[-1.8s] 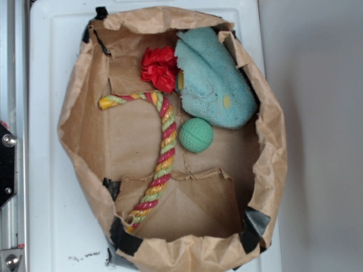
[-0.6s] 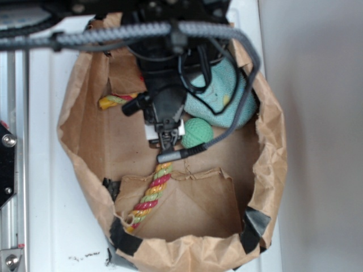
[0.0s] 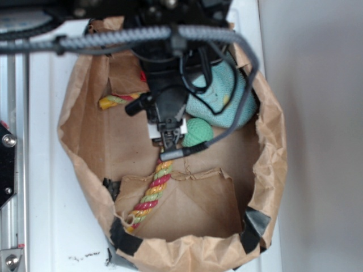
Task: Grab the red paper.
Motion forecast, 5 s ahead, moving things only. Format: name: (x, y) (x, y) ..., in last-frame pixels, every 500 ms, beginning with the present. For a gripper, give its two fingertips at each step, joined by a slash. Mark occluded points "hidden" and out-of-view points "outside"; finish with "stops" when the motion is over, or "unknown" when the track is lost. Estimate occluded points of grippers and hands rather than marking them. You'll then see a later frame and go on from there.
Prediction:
crumpled red paper: (159, 69) (161, 69) (163, 69) (162, 69) (155, 67) (152, 63) (153, 63) hidden hidden (158, 61) (157, 60)
light blue cloth: (214, 81) (216, 82) (217, 84) (212, 84) (206, 86) stops
brown paper bag: (174, 140) (178, 141) (181, 142) (180, 141) (179, 140) stops
black robot gripper: (168, 121)/(165, 65) (182, 112)/(172, 60) (196, 103)/(178, 56) (185, 104)/(173, 55) (165, 103)/(160, 51) (163, 97)/(156, 47) (172, 97)/(162, 47) (179, 99)/(171, 51) (178, 93)/(171, 55) (177, 82)/(172, 63) (176, 69)/(171, 56)

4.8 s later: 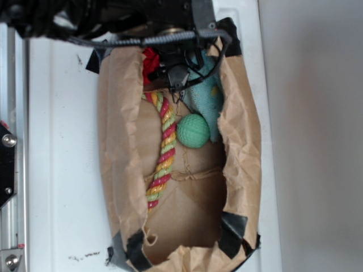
light blue cloth: (206, 87) (204, 86) (203, 84) (203, 84) (203, 84) (203, 84) (203, 84) (204, 84) (206, 83) (205, 82) (202, 81)
black robot gripper: (177, 76)/(173, 63) (176, 69)/(169, 46) (176, 69)/(166, 31) (175, 76)/(164, 31) (169, 81)/(161, 34) (164, 83)/(158, 35) (160, 85)/(155, 37) (159, 103)/(156, 53) (159, 120)/(158, 70) (154, 116)/(157, 66) (147, 98)/(155, 49)

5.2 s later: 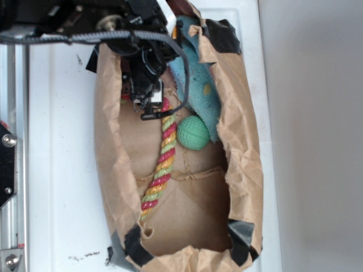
crumpled red paper: hidden hidden (150, 53) hidden hidden hidden hidden (109, 75) (132, 77) (146, 96) (147, 110)
black robot gripper: (144, 91)/(154, 42) (141, 89)/(153, 41) (142, 88)/(156, 40) (146, 86)/(159, 45) (149, 84)/(159, 52) (153, 79)/(160, 57) (137, 81)/(143, 62) (109, 86)/(113, 66) (138, 88)/(138, 68) (156, 106)/(154, 86) (167, 121)/(166, 98)

